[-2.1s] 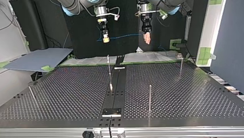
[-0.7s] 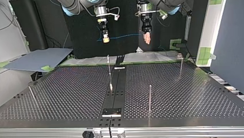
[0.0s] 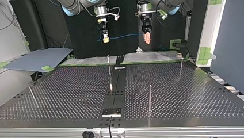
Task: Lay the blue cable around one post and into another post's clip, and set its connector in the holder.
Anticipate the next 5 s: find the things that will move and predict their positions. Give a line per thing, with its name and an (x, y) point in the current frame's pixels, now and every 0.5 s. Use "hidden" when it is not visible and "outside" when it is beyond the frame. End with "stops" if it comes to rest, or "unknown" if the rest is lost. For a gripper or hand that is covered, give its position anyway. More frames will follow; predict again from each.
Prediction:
blue cable: (130, 35) (130, 35) (130, 34) (130, 33) (131, 31) (132, 30) (132, 33) (132, 43) (133, 52) (135, 60) (141, 70)
robot's left gripper: (147, 37) (147, 37) (147, 36) (147, 36) (147, 36) (147, 34) (154, 31) (151, 41) (156, 51) (166, 60) (179, 73)
robot's right gripper: (106, 40) (106, 40) (106, 40) (106, 40) (111, 33) (110, 32) (109, 39) (109, 51) (105, 60) (99, 67) (101, 75)

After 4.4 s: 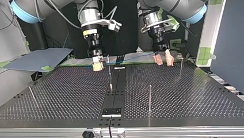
blue cable: (134, 58) (140, 68) (145, 78) (147, 90) (145, 98) (139, 97) (136, 98) (134, 98) (133, 94) (132, 89) (130, 85)
robot's left gripper: (163, 59) (177, 69) (186, 87) (191, 100) (182, 102) (167, 95) (160, 92) (158, 91) (161, 93) stops
robot's right gripper: (99, 66) (100, 74) (106, 79) (105, 87) (94, 103) (88, 99) (81, 94) (78, 88) (85, 76) (86, 62) (86, 49)

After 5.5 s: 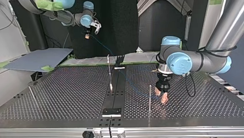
blue cable: (127, 80) (127, 76) (127, 73) (129, 73) (129, 74) (131, 74) (132, 74) (130, 74) stops
robot's left gripper: (161, 94) (161, 94) (164, 95) (167, 94) (168, 94) (169, 94) (170, 94) (170, 93) (169, 93) (166, 93) (165, 91)
robot's right gripper: (88, 35) (88, 23) (88, 23) (85, 34) (81, 43) (83, 52) (82, 56) (80, 55) (82, 52) stops

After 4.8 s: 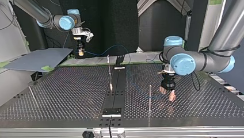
blue cable: (129, 74) (130, 73) (131, 73) (132, 73) (132, 73) (133, 73) (135, 73) (134, 73) (134, 74) (135, 75) (135, 76)
robot's left gripper: (167, 92) (160, 91) (160, 89) (159, 90) (159, 91) (160, 91) (157, 88) (156, 86) (162, 91) (168, 101) (167, 92)

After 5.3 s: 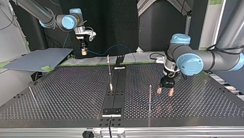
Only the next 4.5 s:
robot's left gripper: (165, 90) (157, 90) (162, 87) (169, 88) (171, 92) (174, 92) (165, 93) (162, 89) (156, 86) (157, 85)

